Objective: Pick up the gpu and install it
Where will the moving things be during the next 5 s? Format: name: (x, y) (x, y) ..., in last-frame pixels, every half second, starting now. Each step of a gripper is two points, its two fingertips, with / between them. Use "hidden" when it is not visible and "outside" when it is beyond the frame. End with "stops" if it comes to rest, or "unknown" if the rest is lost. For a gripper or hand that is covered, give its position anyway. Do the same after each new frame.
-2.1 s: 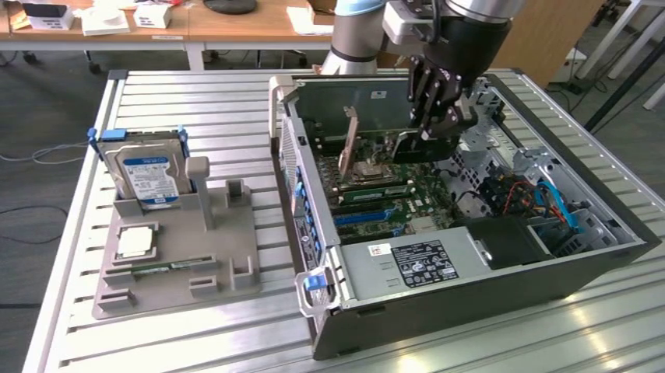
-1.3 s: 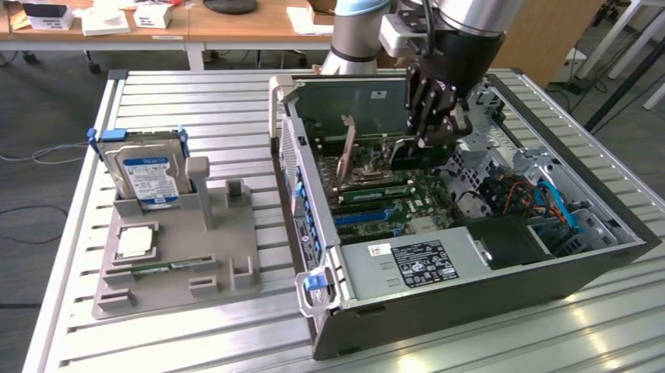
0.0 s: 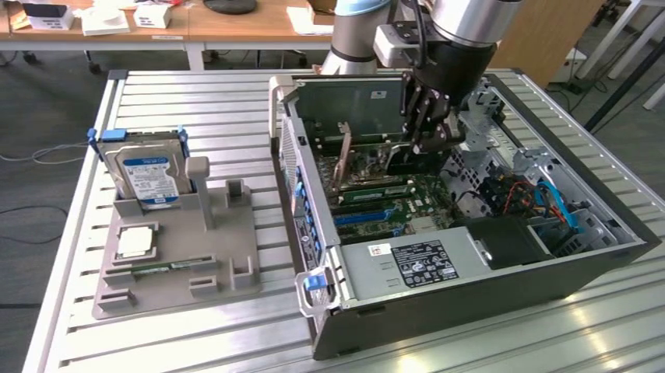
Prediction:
graphics card: (390, 160) (388, 163) (386, 166) (385, 167) (384, 169) (383, 170) (382, 172) (381, 175) (379, 177) stops
robot gripper: (419, 153)/(416, 146) (416, 157)/(414, 149) (414, 159)/(412, 152) (413, 161)/(411, 154) (411, 163)/(409, 155) (410, 164)/(408, 157) (409, 167)/(407, 159) (407, 169)/(405, 162) (406, 172)/(403, 164) stops

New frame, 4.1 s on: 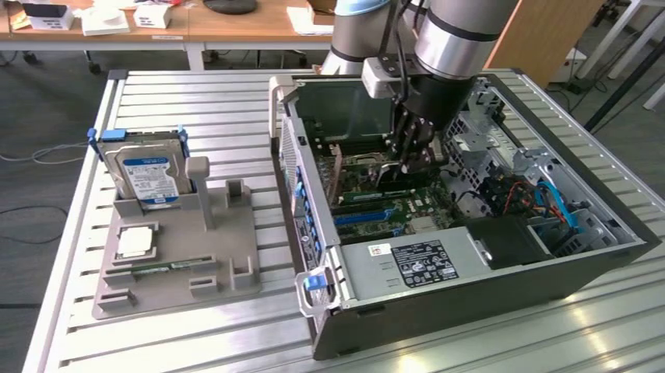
robot gripper: (405, 172)/(403, 165) (404, 174)/(402, 166) (403, 175)/(401, 168) (402, 177)/(400, 170) (401, 179)/(399, 171) (400, 181)/(398, 173) (399, 183)/(397, 175) stops

